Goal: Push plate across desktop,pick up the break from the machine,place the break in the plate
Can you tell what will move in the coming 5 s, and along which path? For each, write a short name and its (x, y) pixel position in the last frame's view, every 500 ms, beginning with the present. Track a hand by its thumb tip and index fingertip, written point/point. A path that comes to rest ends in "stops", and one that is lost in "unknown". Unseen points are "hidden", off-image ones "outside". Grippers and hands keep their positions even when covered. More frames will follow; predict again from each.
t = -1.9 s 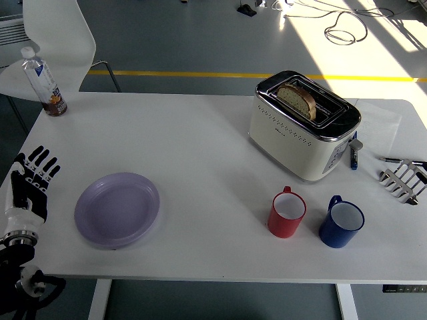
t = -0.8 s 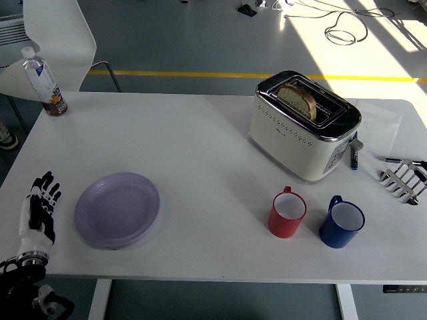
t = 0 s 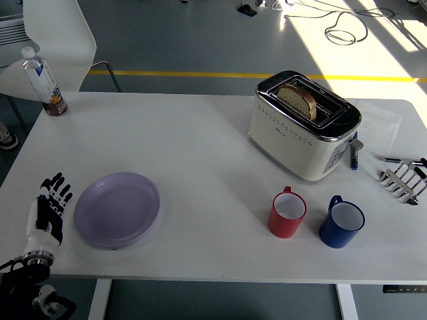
purple plate: (117, 210) (117, 210) (117, 210) (121, 211) (137, 214) (156, 220) (170, 226) (181, 231) (188, 235) (195, 240) (195, 240)
left robot hand: (47, 180)/(61, 174) (48, 178)/(62, 172) (49, 183)/(63, 177) (61, 188)/(75, 183) (76, 187)/(92, 182) (95, 188)/(112, 184) (112, 188)/(129, 185) (126, 187)/(144, 185) (137, 185)/(155, 183) (145, 185)/(164, 183) (98, 165)/(118, 160)

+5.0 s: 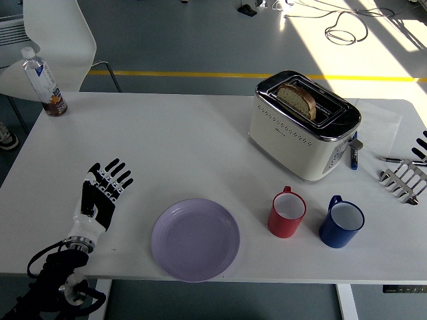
slice of bread: (295, 113) (295, 113) (295, 113) (295, 113) (295, 113) (295, 113) (296, 112) (298, 100) (303, 50) (249, 92) (208, 195)
left robot hand: (98, 165)/(118, 160) (48, 160)/(71, 152) (17, 157)/(40, 148) (17, 156)/(39, 147) (16, 158)/(38, 148) (17, 158)/(39, 148) (18, 158)/(41, 149) (18, 159)/(41, 151) (19, 160)/(41, 152) (18, 161)/(39, 152) (16, 164)/(37, 155)
right robot hand: outside outside (326, 71)/(340, 39) (288, 86)/(294, 51) (282, 96)/(289, 64) (286, 100)/(296, 73) (292, 99)/(299, 77) (295, 87)/(301, 69) (299, 32)/(308, 19) (246, 73)/(250, 55) (201, 177)/(202, 160)

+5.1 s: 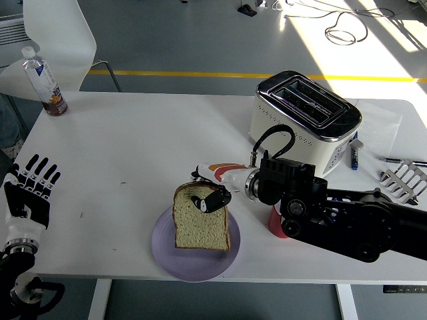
slice of bread: (202, 217) (203, 225) (204, 229) stops
right robot hand: (193, 199)/(193, 183) (196, 208)/(197, 191) (198, 209)/(195, 190) (195, 200)/(187, 175) (192, 153)/(185, 123) (217, 62)/(212, 29) outside outside outside outside outside

